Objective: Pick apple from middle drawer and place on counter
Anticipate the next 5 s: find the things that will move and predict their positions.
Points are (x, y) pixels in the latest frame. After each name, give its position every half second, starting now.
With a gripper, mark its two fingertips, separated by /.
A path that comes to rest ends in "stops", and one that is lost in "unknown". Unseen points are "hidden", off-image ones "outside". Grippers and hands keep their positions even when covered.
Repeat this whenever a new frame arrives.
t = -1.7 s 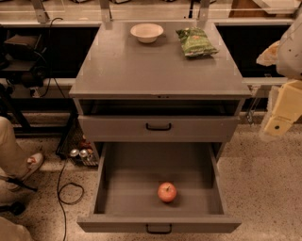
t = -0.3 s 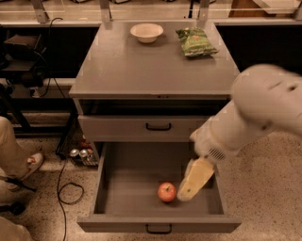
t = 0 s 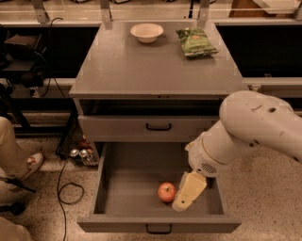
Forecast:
robot gripper with yellow fingers: (177, 208)/(186, 148) (178, 210)/(190, 152) (179, 206)/(197, 155) (178, 201)/(200, 160) (173, 201)/(196, 165) (164, 201)/(187, 168) (156, 201)/(178, 169) (152, 202)/(175, 171) (152, 205)/(174, 174) (154, 204)/(172, 179) (158, 201)/(168, 185)

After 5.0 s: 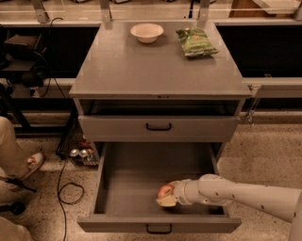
red apple: (167, 194) (178, 188) (189, 181) (199, 174) (204, 169) (224, 147) (229, 132) (225, 111) (214, 76) (205, 65) (199, 62)
robot gripper with yellow fingers: (158, 201)/(168, 185) (169, 197)/(178, 178) (180, 190)/(188, 170) (189, 183)/(196, 162) (193, 179)/(200, 157) (210, 159)/(220, 132) (215, 145)/(225, 117) (211, 123)/(221, 98) (202, 88)/(213, 66) (193, 74)/(203, 57) (187, 69)/(197, 54)

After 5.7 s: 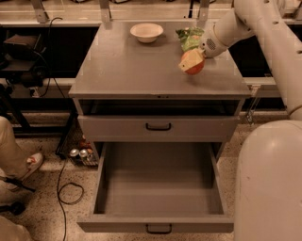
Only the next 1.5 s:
robot gripper with yellow fingers: (180, 67)/(192, 55) (179, 68)/(190, 56) (177, 70)/(189, 57) (174, 73)/(191, 49)

